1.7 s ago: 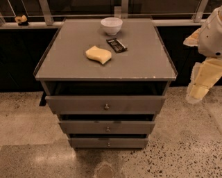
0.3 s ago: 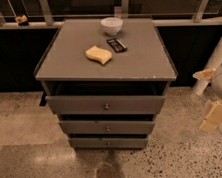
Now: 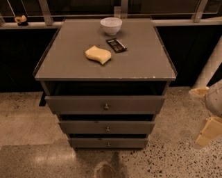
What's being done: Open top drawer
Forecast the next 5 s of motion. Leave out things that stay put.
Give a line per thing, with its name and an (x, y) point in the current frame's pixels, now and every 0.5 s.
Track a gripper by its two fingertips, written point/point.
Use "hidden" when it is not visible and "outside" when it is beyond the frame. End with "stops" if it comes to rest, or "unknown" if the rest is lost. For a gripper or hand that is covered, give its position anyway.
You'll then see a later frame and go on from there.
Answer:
robot gripper: (189, 92)/(196, 147) (176, 106)/(183, 155) (166, 109)/(175, 156) (157, 106)/(170, 153) (148, 103)/(163, 149) (147, 98)/(155, 143) (145, 94)/(151, 138) (143, 91)/(147, 133) (140, 88)/(143, 127) (141, 88)/(143, 126) (142, 89)/(143, 126)

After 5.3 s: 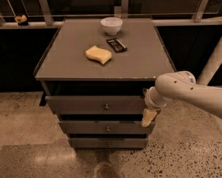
grey top drawer: (106, 97) (106, 97) (106, 97) (106, 97) (105, 98) (105, 99) (105, 100) (105, 100) (104, 101) stops
robot gripper: (143, 89)/(143, 126) (145, 89)/(145, 127) (145, 90)/(143, 121) (145, 92)/(142, 112) (145, 94)/(142, 108) (145, 95)/(143, 109) (145, 98)/(144, 111) (145, 98)/(144, 111) (144, 100)/(144, 113) (145, 101)/(145, 114) (145, 102)/(145, 115)

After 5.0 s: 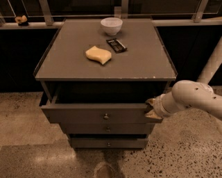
grey top drawer: (105, 103) (105, 103) (105, 104) (105, 104) (104, 105) (104, 105) (104, 105) (104, 106) stops
robot gripper: (145, 102)/(145, 115) (146, 102)/(145, 116) (146, 104)/(146, 118) (146, 104)/(146, 118) (146, 105)/(146, 119) (147, 106)/(146, 120) (147, 106)/(146, 120) (147, 107)/(147, 122) (147, 108)/(147, 123) (148, 109)/(147, 124) (148, 110)/(147, 125)

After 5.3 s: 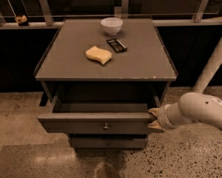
grey top drawer: (104, 108) (104, 109) (104, 109) (104, 110) (104, 111) (104, 112) (104, 113) (104, 114) (103, 116) stops
robot gripper: (148, 111)/(147, 126) (148, 112)/(147, 127) (148, 113)/(148, 128) (148, 115)/(148, 130) (149, 116)/(149, 131) (149, 117)/(149, 133) (149, 119)/(150, 135) (150, 121)/(150, 137) (150, 124)/(150, 140) (150, 126)/(150, 142) (150, 127)/(151, 143)

